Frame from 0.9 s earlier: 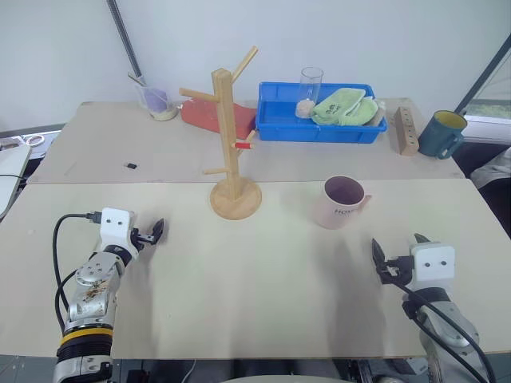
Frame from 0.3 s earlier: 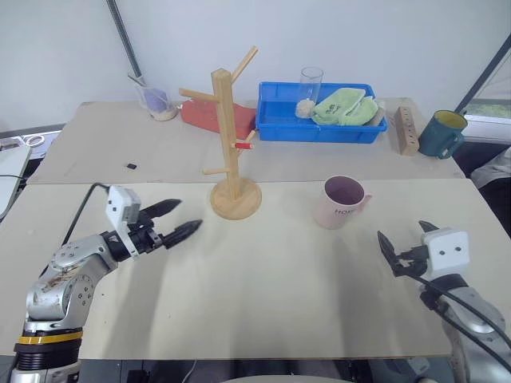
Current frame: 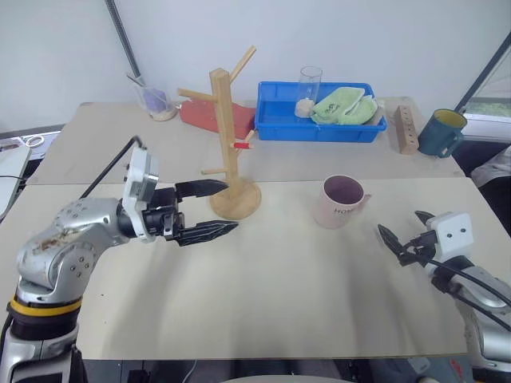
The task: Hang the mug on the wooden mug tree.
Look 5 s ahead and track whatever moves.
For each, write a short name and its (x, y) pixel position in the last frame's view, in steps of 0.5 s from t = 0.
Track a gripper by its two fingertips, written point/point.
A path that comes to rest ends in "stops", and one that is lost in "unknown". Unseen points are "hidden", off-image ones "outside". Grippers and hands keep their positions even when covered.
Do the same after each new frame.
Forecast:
pink mug: (339, 201) (339, 201) (339, 201) (339, 201) (339, 201) (339, 207) (306, 188) (276, 179) (257, 179) (247, 174) (241, 171)
left gripper: (228, 186)/(239, 223) (260, 164)/(263, 213) (255, 160)/(259, 210) (255, 161)/(259, 210) (255, 162)/(259, 212) (254, 163)/(259, 212) (217, 161)/(232, 200) (181, 161)/(203, 190) (159, 150)/(184, 174) (153, 145)/(179, 167) (156, 141)/(181, 164)
right gripper: (378, 224)/(414, 211) (367, 214)/(401, 201) (357, 203)/(389, 191) (350, 202)/(380, 191) (345, 201)/(372, 191) (350, 209)/(361, 202) (316, 174)/(321, 168) (286, 160)/(290, 154) (264, 158)/(268, 151) (255, 151)/(259, 145) (249, 149)/(253, 143)

